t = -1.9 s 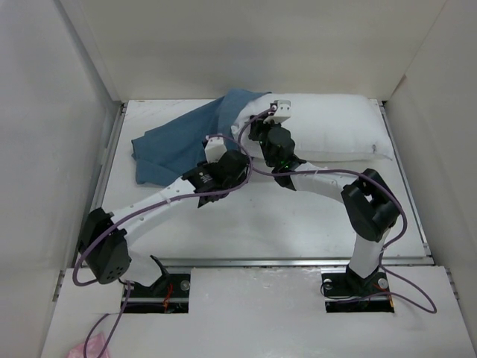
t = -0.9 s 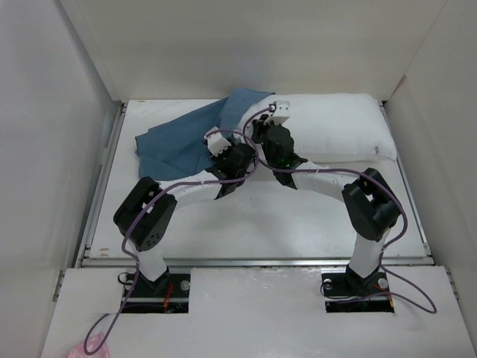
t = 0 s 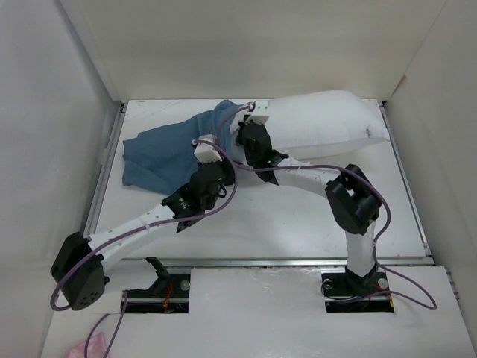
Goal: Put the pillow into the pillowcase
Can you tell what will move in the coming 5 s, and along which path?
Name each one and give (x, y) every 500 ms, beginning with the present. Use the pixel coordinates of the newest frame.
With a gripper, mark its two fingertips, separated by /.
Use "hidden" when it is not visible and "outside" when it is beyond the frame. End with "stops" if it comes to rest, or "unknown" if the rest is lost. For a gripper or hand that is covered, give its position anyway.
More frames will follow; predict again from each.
white pillow: (302, 126) (292, 128) (284, 131) (283, 133) (283, 133) (283, 133) (280, 132) (285, 127) (291, 128) stops
blue pillowcase: (178, 148) (175, 153) (172, 158) (172, 162) (173, 165) (173, 166) (172, 161) (191, 146) (195, 150) (198, 153) (200, 154)
robot's left gripper: (233, 161)/(235, 161) (229, 148)/(230, 148) (252, 192)/(253, 193) (235, 177)/(264, 181) (199, 153)/(227, 145) (204, 147)/(209, 146) (215, 137)/(217, 137) (272, 123)/(274, 124) (273, 144)/(274, 144) (232, 133)/(255, 128) (217, 104)/(246, 98)
robot's right gripper: (245, 122)/(245, 122) (223, 144)/(223, 144) (219, 143)/(219, 143) (229, 154)/(240, 150) (257, 146)/(280, 143) (255, 135)/(280, 128) (236, 145)/(236, 145) (256, 123)/(256, 123) (247, 155)/(257, 154) (266, 121)/(289, 121) (273, 102)/(296, 101)

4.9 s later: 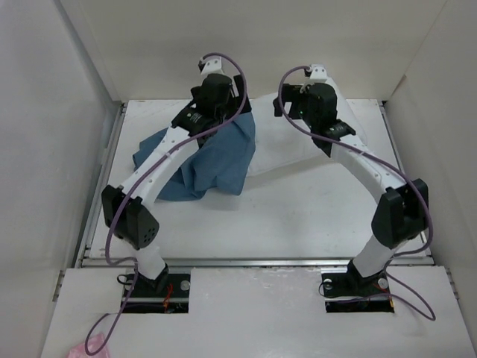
white pillow: (292, 128) (292, 128) (296, 148) (293, 152) (291, 157) (294, 157) (310, 160) (310, 158) (310, 152) (309, 147) (304, 145)
blue pillowcase: (200, 154) (198, 153) (193, 157) (189, 160) (184, 164) (187, 155) (212, 119) (220, 116) (221, 113) (221, 112) (215, 114)
robot's left gripper: (216, 108)/(245, 101) (227, 117)/(251, 114) (240, 112)/(243, 111) (283, 111)/(285, 112) (224, 152)/(254, 147) (220, 193)/(247, 188) (226, 151)/(253, 147) (192, 182)/(217, 170) (181, 195)/(205, 180) (194, 179)/(219, 169) (202, 148)/(226, 138)
robot's right gripper: (274, 102)/(297, 101) (267, 115)/(278, 113) (273, 137)/(273, 137) (269, 147)/(269, 147) (256, 154)/(280, 143) (264, 133)/(289, 129) (285, 135)/(309, 135) (241, 154)/(261, 136) (246, 147)/(253, 141) (263, 122)/(263, 122) (260, 123)/(260, 123)

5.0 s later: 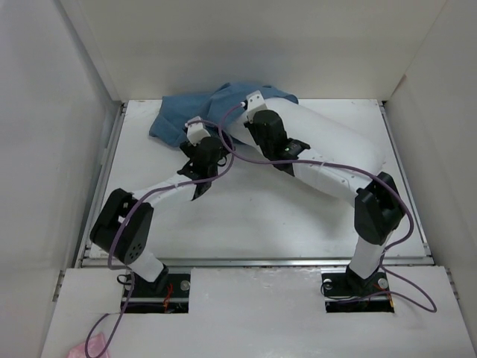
white pillow: (304, 145) (303, 146) (299, 147) (285, 141) (281, 142) (292, 163) (296, 166) (294, 163) (292, 156) (290, 160) (288, 164)
blue pillowcase: (215, 114) (211, 114) (205, 115) (186, 136) (175, 154) (182, 176) (182, 181) (181, 179) (185, 178) (183, 182) (180, 183)
robot's left gripper: (202, 148)/(226, 137) (205, 140)/(227, 132) (222, 133)/(224, 132) (250, 166)/(251, 167) (249, 186)/(266, 190) (235, 161)/(262, 167) (230, 183)/(257, 185) (233, 196)/(242, 196) (240, 184)/(242, 184) (284, 142)/(287, 142) (253, 147)/(266, 147)
robot's right gripper: (259, 123)/(259, 123) (258, 125)/(258, 125) (254, 121)/(254, 121) (232, 118)/(232, 118) (228, 133)/(240, 132) (240, 138)/(267, 131) (267, 144)/(294, 142) (266, 163)/(291, 158) (275, 151)/(275, 151) (275, 158)/(275, 158) (281, 155)/(303, 161)

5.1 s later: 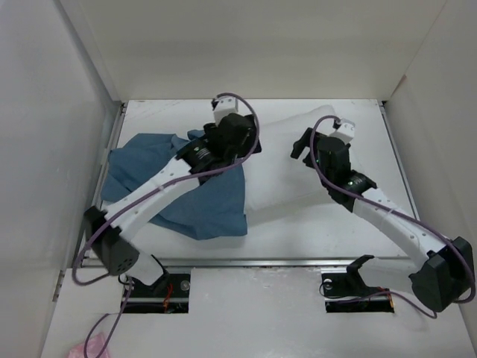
white pillow: (287, 164) (291, 167) (300, 174) (302, 177) (302, 177) (298, 169) (297, 163) (297, 162) (288, 157) (273, 153) (273, 156)
blue pillowcase: (180, 183) (184, 172) (195, 144) (208, 131) (209, 129) (219, 120) (217, 117) (214, 116) (204, 123) (185, 141) (179, 159)
robot's left gripper: (229, 145)/(255, 140) (230, 177)/(244, 174) (242, 137)/(256, 134) (220, 143)/(248, 136) (182, 209)/(204, 192) (190, 202)/(211, 186) (207, 169)/(229, 156) (212, 145)/(222, 138) (236, 143)/(238, 142) (256, 183)/(258, 184) (263, 197)/(279, 203)
robot's right gripper: (295, 143)/(318, 152) (297, 124)/(318, 129) (291, 160)/(312, 162) (257, 173)/(280, 158) (235, 179)/(246, 159) (250, 148)/(250, 148) (258, 132)/(258, 132) (259, 129)/(259, 129) (252, 132)/(252, 132) (229, 126)/(229, 126) (237, 135)/(244, 135)

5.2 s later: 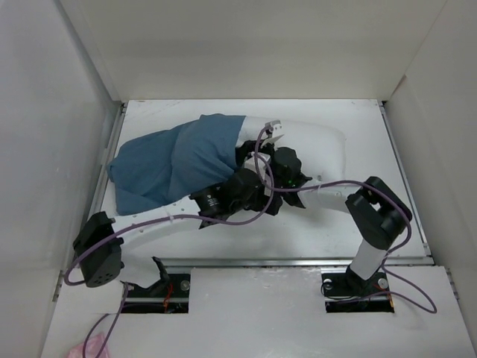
white pillow: (273, 157) (279, 169) (279, 171) (279, 170) (278, 170) (278, 166) (289, 179) (303, 183) (320, 187) (340, 192) (349, 193)
blue pillowcase: (177, 164) (174, 171) (174, 173) (174, 172) (174, 172) (178, 164) (214, 131) (232, 124) (243, 129) (250, 146) (262, 145)
robot's left gripper: (256, 193)/(283, 202) (227, 159)/(257, 162) (216, 164)/(245, 162) (207, 170)/(228, 167) (210, 163)/(212, 162) (233, 145)/(234, 145) (282, 117)/(284, 118) (278, 157)/(280, 157) (263, 147)/(290, 149) (227, 159)/(254, 157) (243, 165)/(255, 164)
robot's right gripper: (227, 148)/(245, 142) (231, 154)/(251, 143) (256, 162)/(279, 154) (259, 172)/(282, 164) (252, 178)/(272, 165) (240, 158)/(240, 158) (254, 137)/(254, 137) (256, 138)/(257, 138) (267, 141)/(288, 149) (294, 166)/(320, 173) (319, 177)/(346, 186)

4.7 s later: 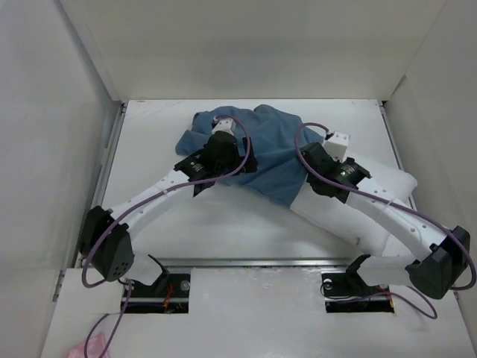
white pillow: (345, 191) (352, 194) (338, 190) (333, 187) (329, 185) (324, 182) (321, 180) (290, 161) (269, 156) (264, 162) (263, 168)
blue pillowcase: (255, 151) (265, 142) (270, 130) (266, 126) (262, 122) (258, 119) (257, 118) (226, 120) (191, 138) (181, 152) (180, 160)
robot's left gripper: (229, 165)/(256, 162) (247, 152)/(254, 151) (217, 128)/(239, 123) (206, 147)/(232, 144) (237, 173)/(262, 174) (246, 165)/(269, 166) (247, 163)/(249, 163) (256, 174)/(257, 174) (256, 191)/(258, 192) (250, 190)/(277, 198) (224, 140)/(256, 140)
robot's right gripper: (307, 171)/(334, 179) (321, 176)/(348, 185) (294, 173)/(321, 170) (284, 184)/(305, 174) (285, 170)/(285, 170) (276, 163)/(276, 163) (276, 162)/(276, 162) (259, 140)/(259, 140) (237, 130)/(237, 130) (233, 133)/(254, 132) (270, 129)/(295, 132)

